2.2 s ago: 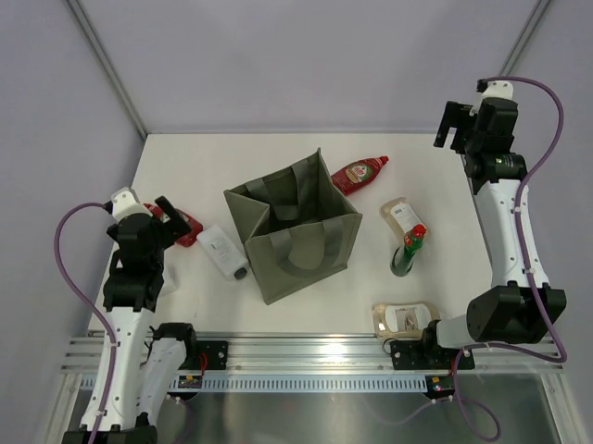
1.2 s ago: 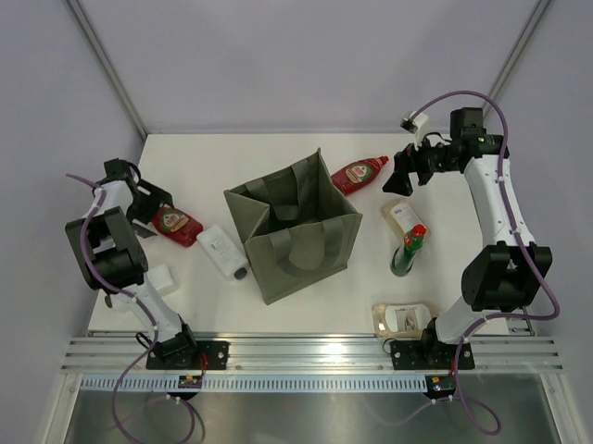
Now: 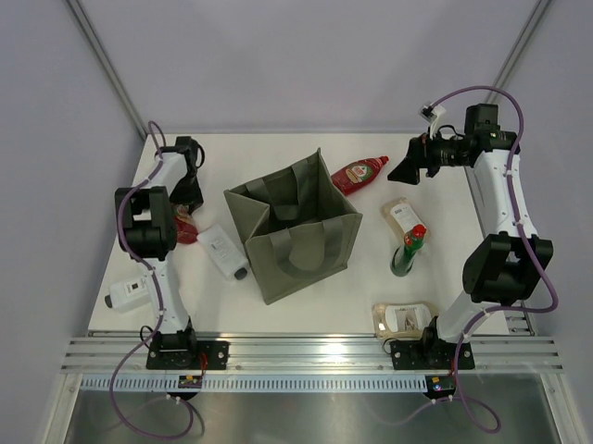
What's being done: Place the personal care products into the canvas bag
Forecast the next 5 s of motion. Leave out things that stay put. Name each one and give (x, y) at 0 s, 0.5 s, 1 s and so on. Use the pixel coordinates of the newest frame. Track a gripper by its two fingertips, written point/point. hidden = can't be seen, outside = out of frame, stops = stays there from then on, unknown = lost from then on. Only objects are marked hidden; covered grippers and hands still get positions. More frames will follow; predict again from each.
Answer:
red Fairy soap bottle: (184, 220) (192, 219) (205, 218) (215, 216) (215, 216) (209, 209) (205, 182) (222, 144) (252, 118) (305, 152) (319, 205)
olive green canvas bag: (294, 228) (294, 228) (307, 231) (318, 234) (320, 234) (320, 234) (320, 234) (320, 234) (320, 234) (319, 234) (314, 234)
robot's left gripper: (164, 216)/(188, 213) (178, 213)/(201, 214) (193, 219)/(218, 216) (216, 213)/(222, 210) (212, 217)/(218, 212) (204, 216)/(208, 210) (198, 181)/(199, 174) (215, 139)/(215, 133) (251, 115)/(251, 109) (305, 146)/(310, 145) (310, 177)/(332, 179)

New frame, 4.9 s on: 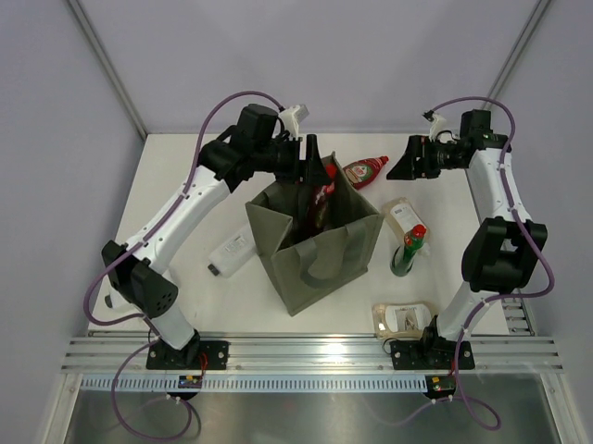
red Fairy soap bottle: (321, 202) (313, 219) (318, 216) stops
red Fairy soap bottle: (358, 175) (358, 175) (357, 173) (357, 167) (368, 167) (381, 174) (383, 177) (387, 179) (402, 138) (354, 143) (334, 191)
robot's left gripper: (310, 179)/(330, 180) (286, 166)/(315, 173) (219, 177)/(254, 180) (223, 187)/(256, 187) (217, 206)/(250, 205) (218, 216)/(250, 215) (217, 218)/(249, 217) (216, 226)/(247, 222) (204, 242)/(237, 235) (197, 241)/(229, 232) (203, 240)/(235, 234)
robot's right gripper: (387, 177)/(403, 176) (356, 161)/(380, 172) (356, 168)/(376, 184) (356, 162)/(361, 167) (379, 160)/(379, 160) (381, 163)/(383, 163) (371, 188)/(389, 181) (378, 186)/(386, 183) (396, 150)/(400, 153) (324, 164)/(322, 150) (335, 198)/(333, 186)

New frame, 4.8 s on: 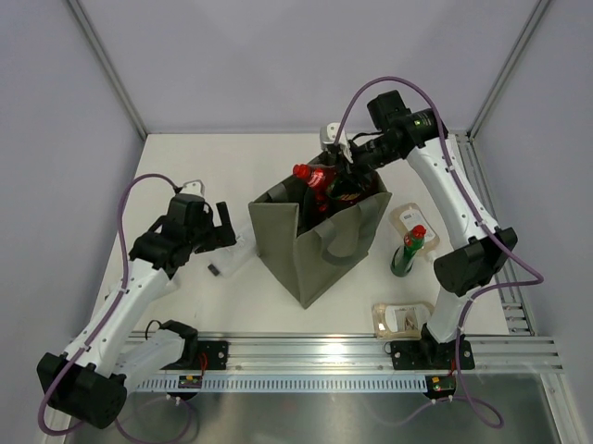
red Fairy soap bottle: (335, 186) (332, 199) hidden hidden hidden hidden hidden hidden hidden hidden hidden
white bottle with black cap: (233, 250) (233, 250) (233, 250) (234, 250) (236, 250) (233, 236) (224, 209) (238, 174) (283, 160) (324, 184) (322, 218)
robot's left gripper: (200, 240)/(233, 234) (211, 244)/(242, 239) (210, 240)/(242, 239) (224, 239)/(253, 243) (226, 249)/(252, 253) (218, 250)/(239, 242) (220, 212)/(235, 199) (231, 173)/(246, 162) (270, 135)/(289, 134) (320, 172)/(343, 180) (311, 168)/(340, 182)
robot's right gripper: (331, 193)/(329, 181) (334, 208)/(331, 197) (316, 230)/(302, 207) (324, 208)/(310, 174) (335, 188)/(327, 152) (348, 166)/(348, 133) (360, 163)/(362, 146) (364, 161)/(367, 147) (365, 165)/(368, 150) (379, 171)/(386, 154) (385, 180)/(393, 161)

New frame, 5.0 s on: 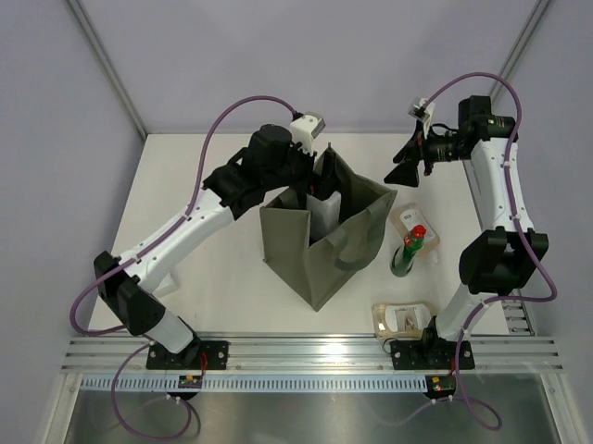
clear amber bottle with white label: (415, 228) (415, 228) (415, 228) (420, 228) (425, 228) (430, 226) (433, 225) (433, 221) (423, 207) (420, 175) (400, 112)
robot's left gripper: (312, 169)/(340, 183) (292, 160)/(324, 176) (221, 188)/(257, 193) (207, 218)/(241, 215) stops
robot's right gripper: (385, 180)/(393, 161) (395, 197)/(402, 172) (403, 206)/(422, 194) (402, 222)/(426, 212) (406, 222)/(430, 211) (412, 215)/(435, 206) (420, 230)/(443, 219) (420, 233)/(441, 222) (411, 209)/(427, 214) (406, 180)/(414, 192) (386, 99)/(396, 99)

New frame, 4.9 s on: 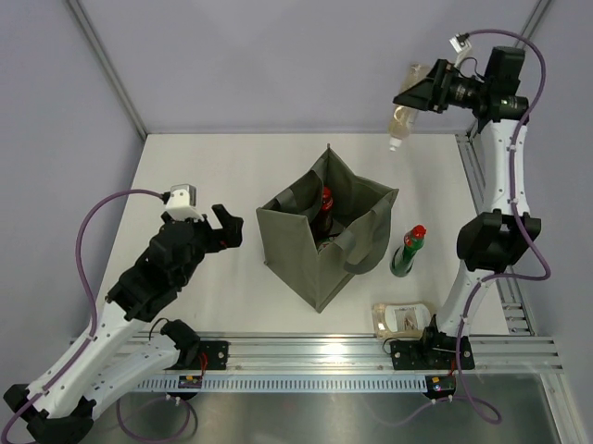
white bottle with black cap: hidden hidden hidden (142, 288) (142, 288) (142, 287) (139, 281) (151, 263) (193, 214) (246, 142) (311, 159)
clear amber bottle with white label: (407, 105) (340, 164) (336, 195) (338, 223) (327, 234) stops
robot's left gripper: (207, 222)/(240, 218) (200, 223)/(232, 217) (196, 226)/(227, 215) (183, 252)/(198, 222) (164, 275)/(169, 242) (151, 296)/(148, 266) (149, 297)/(147, 271) (162, 276)/(168, 252) (202, 223)/(210, 205) (241, 146)/(256, 144) (308, 155)/(325, 165)
robot's right gripper: (394, 100)/(403, 102) (310, 183)/(317, 162) (334, 208)/(334, 177) (335, 208)/(330, 172) (337, 155)/(346, 126) (370, 135)/(382, 119) (378, 135)/(390, 120) (382, 135)/(393, 123) (383, 143)/(394, 133) (386, 143)/(398, 132) (386, 151)/(397, 140)

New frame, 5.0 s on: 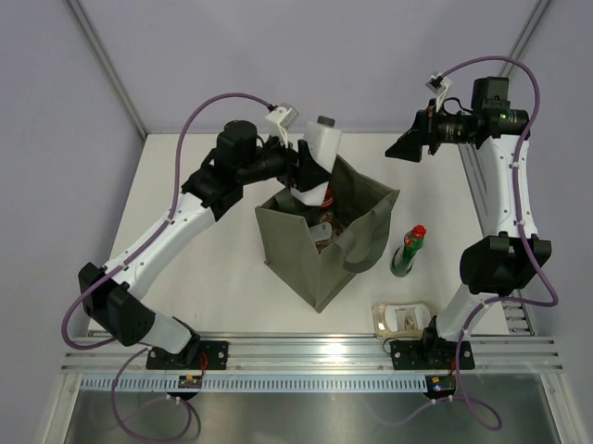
white bottle with black cap: (317, 162) (327, 179) (317, 228) hidden hidden hidden hidden hidden hidden hidden hidden
robot's left gripper: (313, 163)/(331, 173) (320, 180)/(339, 192) (311, 160)/(336, 179) (266, 158)/(296, 178) (231, 188)/(264, 202) (227, 189)/(260, 202) (230, 190)/(264, 203) (227, 193)/(261, 205) stops
robot's right gripper: (386, 153)/(397, 141) (388, 173)/(398, 157) (392, 187)/(401, 164) (407, 209)/(407, 175) (410, 215)/(414, 182) (393, 250)/(414, 229) (401, 232)/(434, 225) (401, 236)/(434, 236) (403, 239)/(435, 249) (399, 243)/(421, 254) (397, 239)/(415, 252)

